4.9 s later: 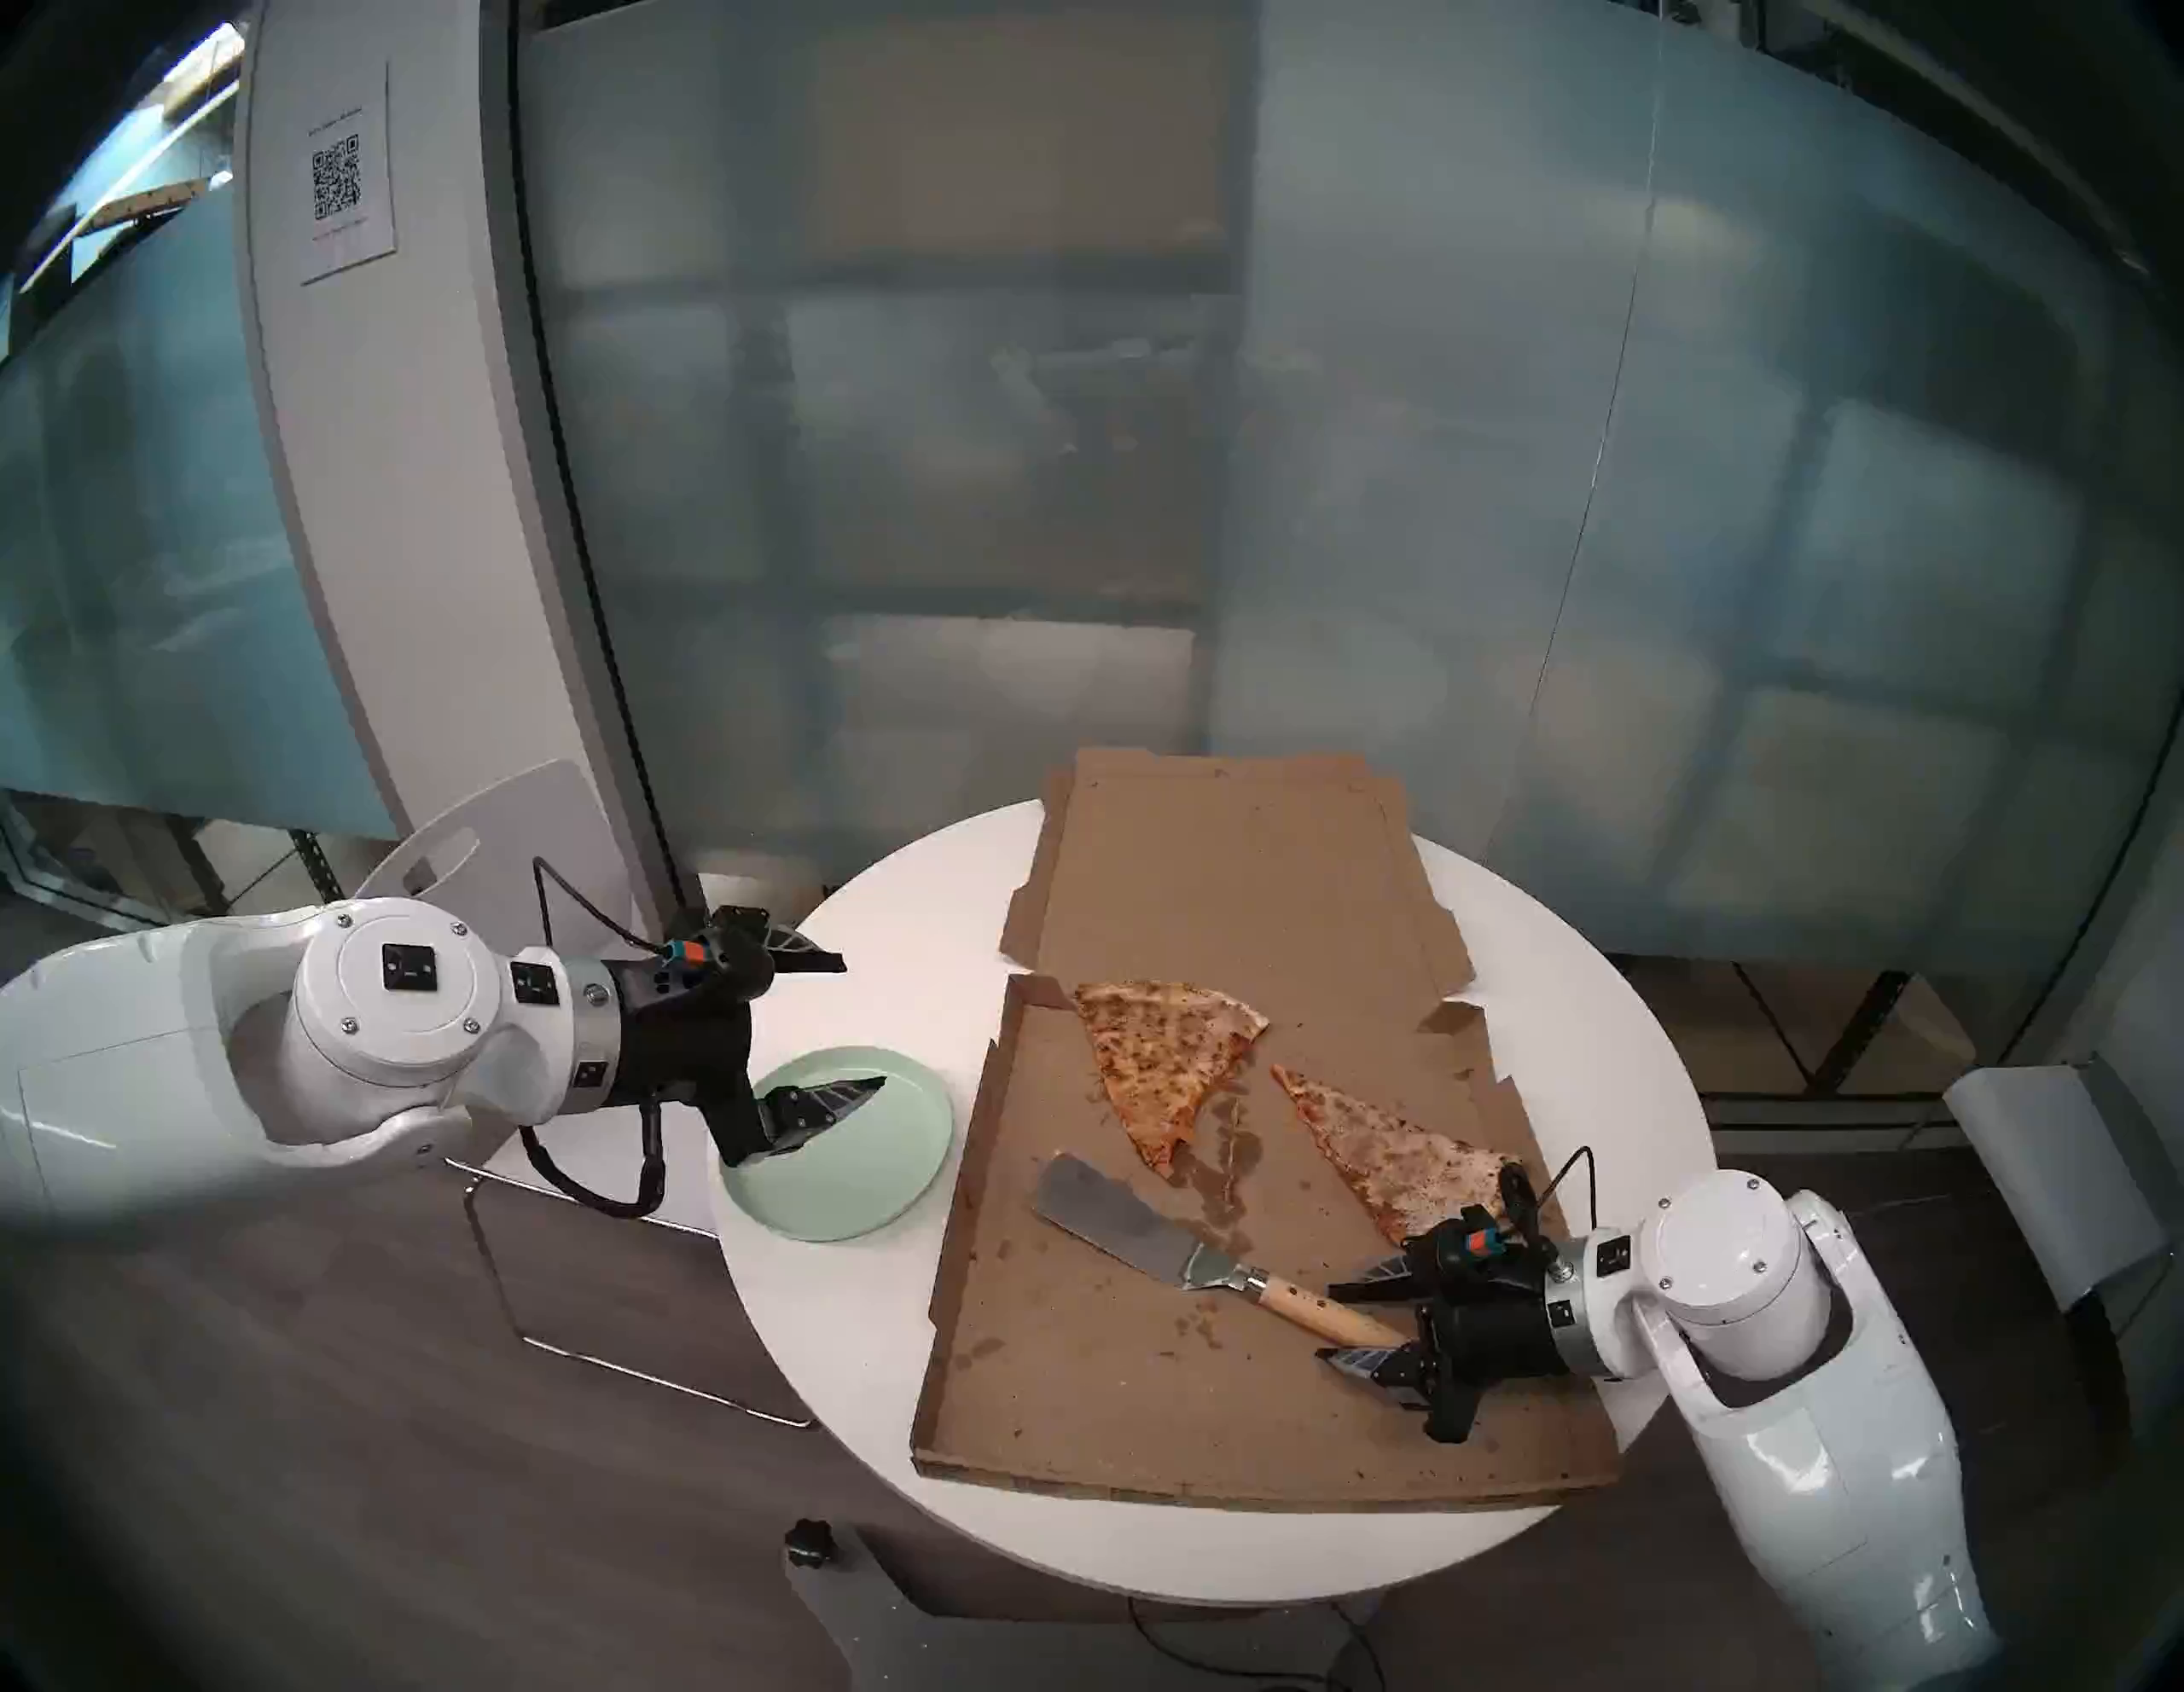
metal spatula with wooden handle: (1228, 1269) (1232, 1251) (1236, 1232) (1275, 1228) (1386, 1212) (1461, 1229) (1526, 1269) (1524, 1331) (1487, 1359) (1473, 1346) (1471, 1329)
robot's left gripper: (837, 967)/(879, 1074) (837, 967)/(879, 1074) (837, 967)/(879, 1074) (837, 967)/(879, 1075) (837, 967)/(879, 1075) (837, 967)/(879, 1075) (837, 967)/(879, 1075) (837, 967)/(879, 1075) (837, 967)/(879, 1075) (848, 965)/(887, 1074) (880, 996)/(906, 1111)
robot's right gripper: (1338, 1286)/(1321, 1351) (1328, 1296)/(1318, 1341) (1342, 1297)/(1337, 1318) (1416, 1266)/(1412, 1288) (1532, 1263)/(1528, 1284) (1614, 1288)/(1608, 1309) (1684, 1331)/(1675, 1351) (1676, 1425)/(1669, 1446) (1625, 1429)/(1618, 1447) (1608, 1413)/(1602, 1429) (1619, 1393)/(1613, 1408)

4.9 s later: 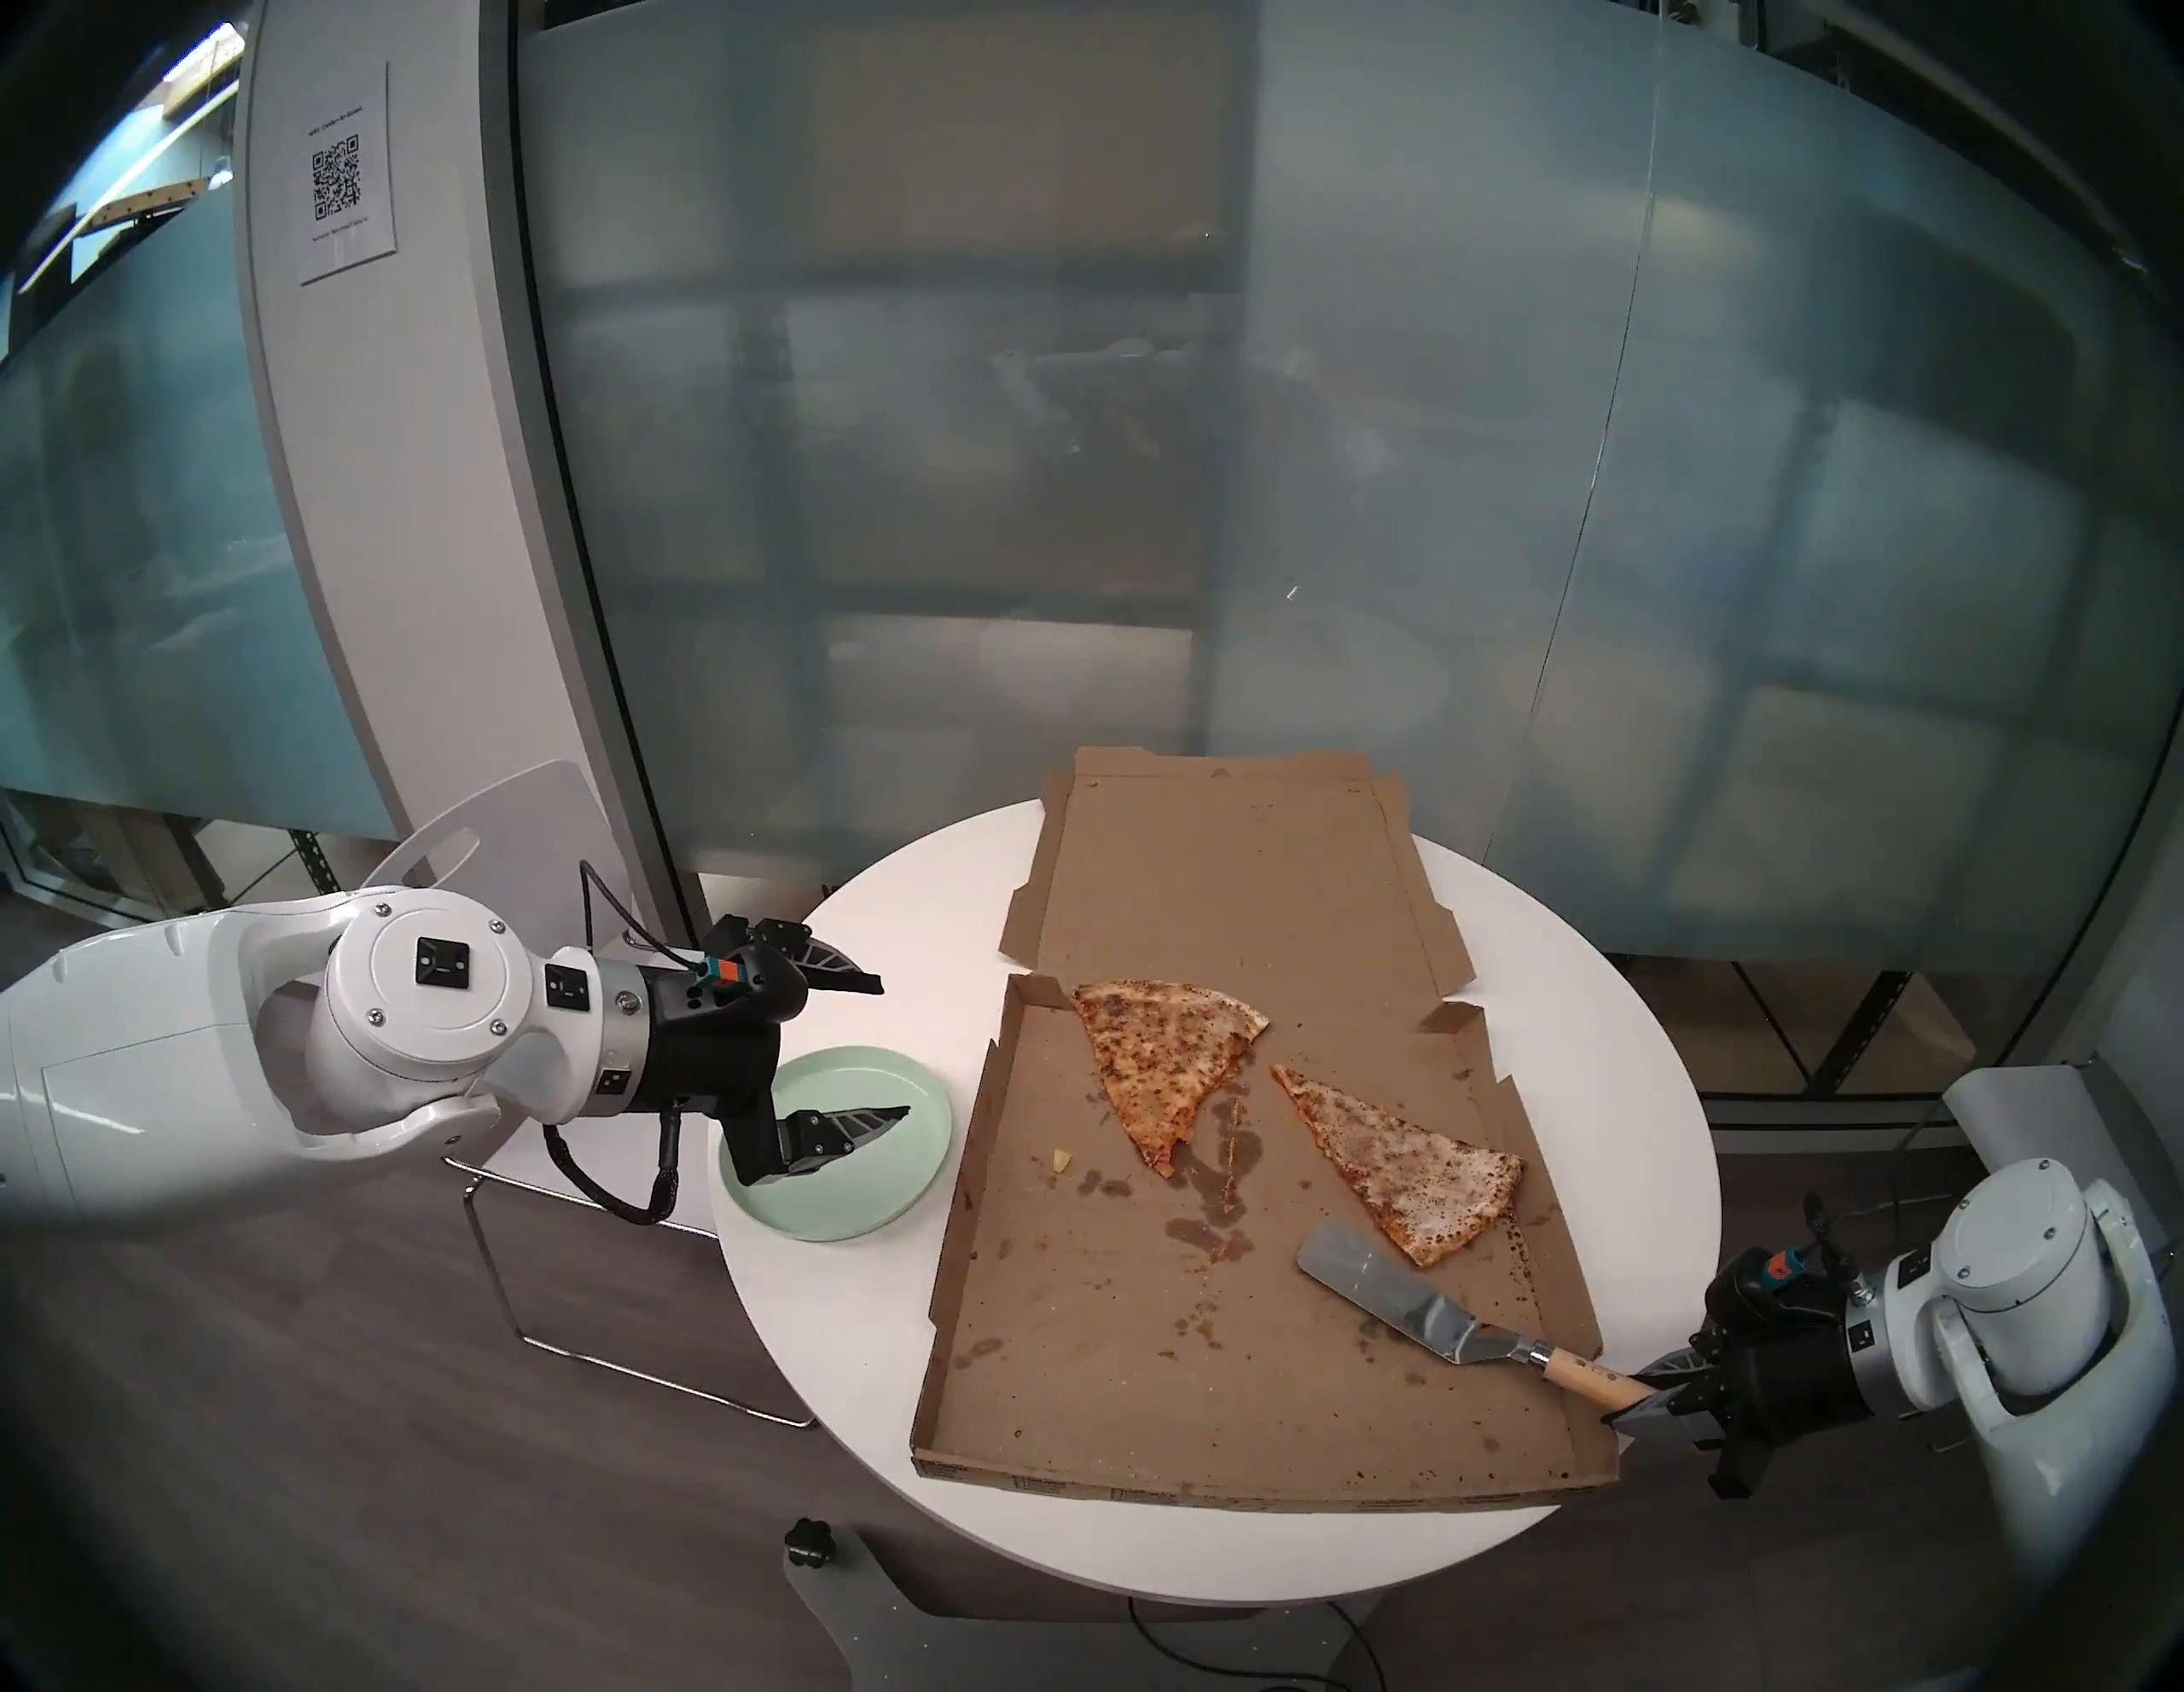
metal spatula with wooden handle: (1471, 1330) (1471, 1326) (1475, 1315) (1476, 1308) (1469, 1302) (1461, 1295) (1455, 1289) (1461, 1289) (1467, 1289) (1476, 1284) (1483, 1274)
robot's left gripper: (874, 988)/(903, 1103) (917, 1024)/(933, 1142) (968, 1092)/(966, 1213) (1004, 1144)/(993, 1263) (1037, 1213)/(1016, 1333) (1048, 1249)/(1021, 1368) (1067, 1270)/(1035, 1393) (1063, 1302)/(1029, 1424) (1075, 1328)/(1033, 1450) (1086, 1334)/(1042, 1456) (1102, 1340)/(1056, 1463)
robot's right gripper: (1617, 1395)/(1611, 1411) (1613, 1399)/(1606, 1414) (1618, 1375)/(1611, 1390) (1621, 1367)/(1614, 1382) (1603, 1366)/(1595, 1380) (1595, 1361)/(1587, 1375) (1582, 1355)/(1573, 1368) (1597, 1317)/(1588, 1329) (1608, 1331)/(1599, 1344) stops

